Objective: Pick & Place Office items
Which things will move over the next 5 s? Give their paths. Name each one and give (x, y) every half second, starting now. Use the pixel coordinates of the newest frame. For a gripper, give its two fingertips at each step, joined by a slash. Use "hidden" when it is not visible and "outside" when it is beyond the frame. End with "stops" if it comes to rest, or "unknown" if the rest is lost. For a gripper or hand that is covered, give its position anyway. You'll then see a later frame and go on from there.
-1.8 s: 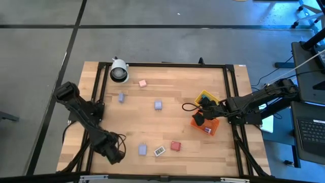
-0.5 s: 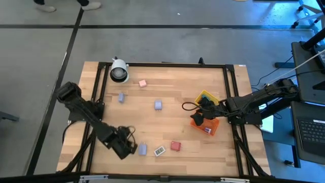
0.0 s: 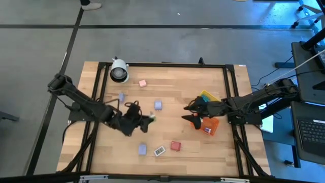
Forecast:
green charger plug: (152, 117) (158, 112) (165, 106) (169, 103) (169, 104) (169, 104) (169, 105) (169, 105) (184, 104) (196, 114) (203, 120)
robot's left gripper: (150, 117)/(153, 119) (163, 105)/(165, 108) (167, 102)/(168, 104) (168, 103)/(169, 105) (168, 106)/(169, 107) (168, 104)/(169, 106) (168, 104)/(169, 105) (168, 101)/(169, 104) (165, 98)/(168, 101) (164, 97)/(168, 100) (160, 97)/(164, 102)
robot's right gripper: (182, 117)/(184, 109) (180, 113)/(180, 103) (176, 111)/(177, 98) (171, 112)/(171, 99) (170, 113)/(170, 100) (170, 112)/(170, 100) (170, 107)/(170, 99) (170, 108)/(171, 100) (184, 107)/(186, 101) (205, 120)/(207, 116) (206, 123)/(210, 118)

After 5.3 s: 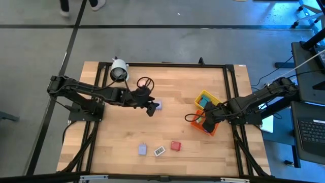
robot's left gripper: (155, 99)/(159, 104) (147, 102)/(152, 108) (136, 99)/(142, 104) (117, 96)/(124, 99) (118, 101)/(125, 103) (119, 98)/(126, 99) (125, 98)/(128, 99) (153, 90)/(156, 92) (160, 92)/(162, 95) (160, 97)/(162, 101) (167, 100)/(168, 104)
robot's right gripper: (205, 124)/(210, 118) (204, 124)/(210, 117) (202, 124)/(208, 117) (201, 123)/(207, 116) (200, 123)/(205, 117) (199, 123)/(205, 117) (199, 121)/(204, 115) (195, 117)/(200, 110) (180, 109)/(183, 102) (177, 106)/(177, 97) (173, 106)/(173, 96)

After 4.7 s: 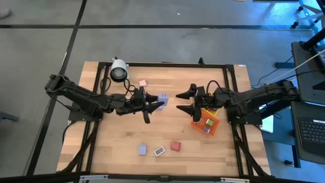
lavender charger plug: (162, 99) (168, 100) (171, 99) (171, 99) (171, 99) (171, 102) (181, 106) (190, 109) (199, 112) (207, 115) hidden
robot's left gripper: (163, 98)/(164, 102) (168, 100)/(169, 104) (171, 99)/(172, 102) (171, 97)/(172, 101) (172, 97)/(172, 101) (171, 97)/(172, 103) (171, 98)/(172, 104) (171, 99)/(172, 105) (171, 99)/(172, 106) (171, 100)/(172, 106) (171, 103)/(172, 109)
robot's right gripper: (176, 106)/(176, 96) (172, 106)/(172, 95) (172, 104)/(172, 94) (172, 102)/(172, 95) (172, 100)/(172, 96) (171, 101)/(171, 97) (180, 104)/(180, 100) (199, 121)/(200, 119) (205, 120)/(207, 117) (207, 115)/(210, 113) (208, 123)/(211, 120)

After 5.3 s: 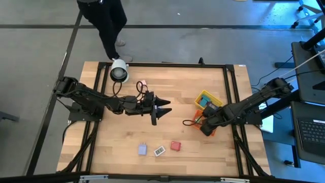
lavender charger plug: (158, 105) (158, 105) (158, 105) (158, 105) (158, 105) (159, 104) (159, 103) (160, 102) (160, 101) (159, 99) (159, 96)
robot's left gripper: (171, 103)/(172, 109) (170, 104)/(172, 110) (157, 102)/(162, 107) (159, 103)/(160, 111) (159, 103)/(160, 110) (160, 101)/(162, 109) (162, 98)/(164, 106) (155, 95)/(162, 98) (155, 100)/(161, 103) (153, 95)/(159, 99) (158, 91)/(163, 96)
robot's right gripper: (207, 124)/(210, 121) (206, 125)/(211, 119) (198, 118)/(204, 110) (196, 114)/(201, 107) (195, 114)/(201, 107) (195, 114)/(201, 107) (195, 114)/(201, 107) (195, 112)/(200, 104) stops

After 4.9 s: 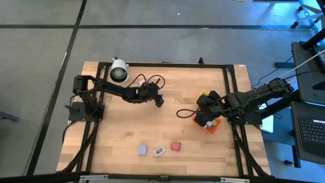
lavender charger plug: (159, 97) (159, 96) hidden hidden (162, 95) (165, 99) (166, 97) (166, 96) (175, 96) hidden hidden
robot's left gripper: (157, 90)/(163, 95) (153, 93)/(161, 97) (154, 95)/(163, 98) (155, 95)/(162, 99) (160, 93)/(165, 97) (166, 95)/(168, 102) (166, 92)/(170, 99) (166, 92)/(170, 100) (164, 90)/(170, 100) (161, 89)/(168, 98) (161, 89)/(168, 98)
robot's right gripper: (195, 111)/(200, 103) (195, 110)/(200, 102) (195, 110)/(200, 102) (195, 110)/(200, 102) (191, 110)/(196, 102) (177, 101)/(182, 95) (166, 98)/(170, 94) (164, 97)/(166, 94) (167, 95)/(169, 93) (195, 109)/(198, 107) (205, 123)/(207, 121)

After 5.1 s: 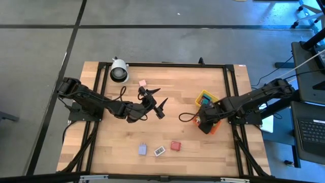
pink charger plug: (143, 83) (143, 83) (143, 83) hidden hidden hidden hidden hidden (164, 77) (166, 87) (168, 90)
robot's left gripper: (161, 89)/(168, 98) (159, 88)/(166, 96) (159, 89)/(166, 97) (147, 82)/(153, 89) (142, 78)/(147, 85) (142, 79)/(146, 86) (142, 82)/(145, 88) (149, 83)/(152, 88) (165, 76)/(167, 80) (167, 86)/(169, 90) (166, 88)/(168, 91)
robot's right gripper: (205, 124)/(207, 121) (203, 123)/(208, 119) (202, 122)/(207, 115) (200, 117)/(205, 110) (197, 112)/(203, 106) (192, 108)/(198, 103) (191, 108)/(198, 103) (191, 108)/(198, 103) (188, 105)/(193, 97) (175, 98)/(178, 87) (171, 104)/(173, 89)

